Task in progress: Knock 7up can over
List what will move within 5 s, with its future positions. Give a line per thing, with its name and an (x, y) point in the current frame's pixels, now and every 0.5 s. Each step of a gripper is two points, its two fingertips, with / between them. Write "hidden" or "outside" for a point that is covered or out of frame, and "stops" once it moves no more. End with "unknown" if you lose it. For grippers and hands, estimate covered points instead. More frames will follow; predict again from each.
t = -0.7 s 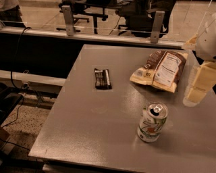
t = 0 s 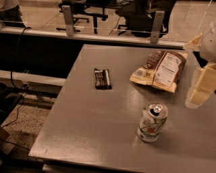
white and green 7up can: (152, 122) (152, 122) (152, 122) (152, 122) (152, 122) (152, 126) (152, 125) (151, 116) (149, 106) (149, 99) (145, 98)
robot gripper: (184, 47)/(190, 105) (178, 59)/(185, 120) (173, 70)/(181, 134) (162, 78)/(169, 145) (153, 84)/(162, 154) (147, 101)/(152, 146) (145, 105)/(148, 134) (143, 98)/(146, 124) (140, 90)/(143, 113) (140, 85)/(143, 105) (138, 85)/(140, 104)

